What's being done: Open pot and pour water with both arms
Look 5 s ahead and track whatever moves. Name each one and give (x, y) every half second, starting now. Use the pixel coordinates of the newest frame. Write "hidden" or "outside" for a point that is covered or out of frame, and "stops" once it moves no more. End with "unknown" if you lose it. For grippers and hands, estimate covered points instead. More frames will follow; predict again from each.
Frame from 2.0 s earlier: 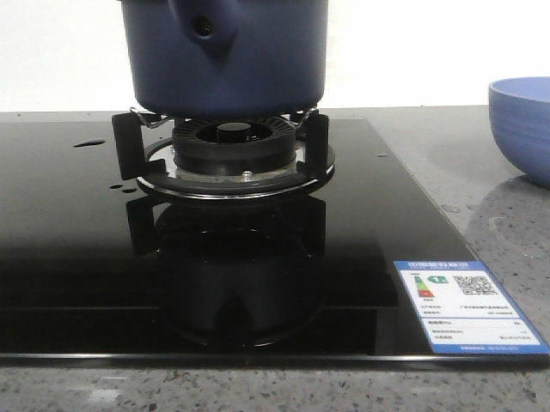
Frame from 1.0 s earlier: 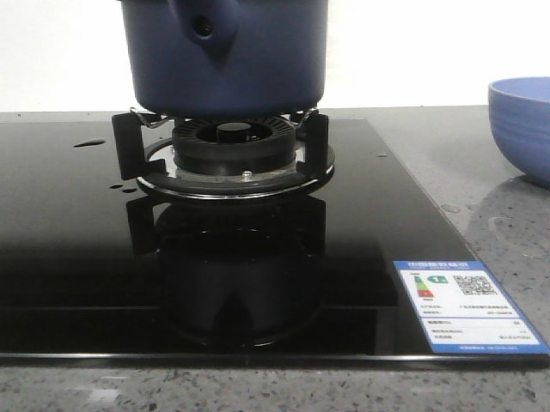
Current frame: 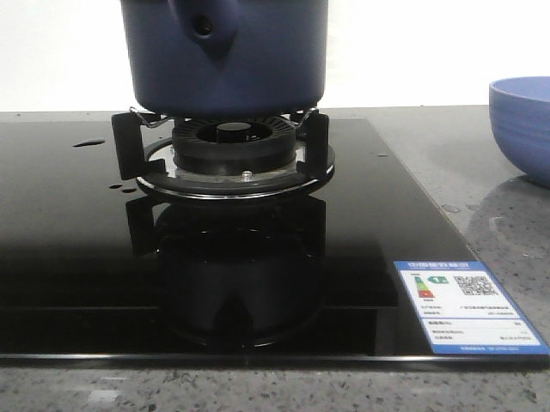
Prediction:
light blue bowl: (524, 127) (524, 127) (524, 127) (524, 127) (524, 127) (524, 127) (524, 127) (524, 127) (524, 127) (524, 127) (521, 113)

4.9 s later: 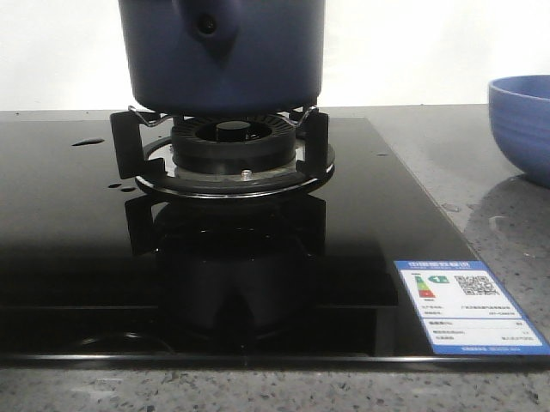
light blue bowl: (524, 127) (507, 56) hidden hidden hidden hidden hidden hidden hidden hidden (518, 34)

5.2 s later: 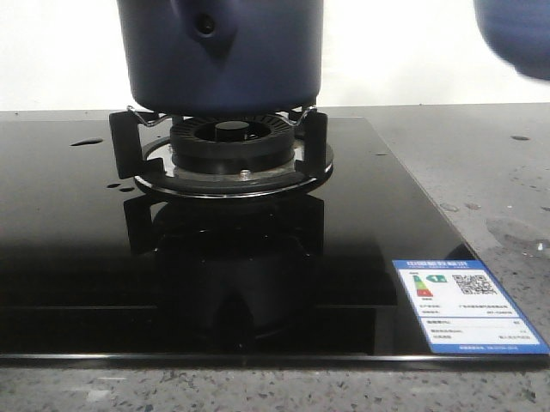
light blue bowl: (518, 34) (521, 92) (519, 122) stops

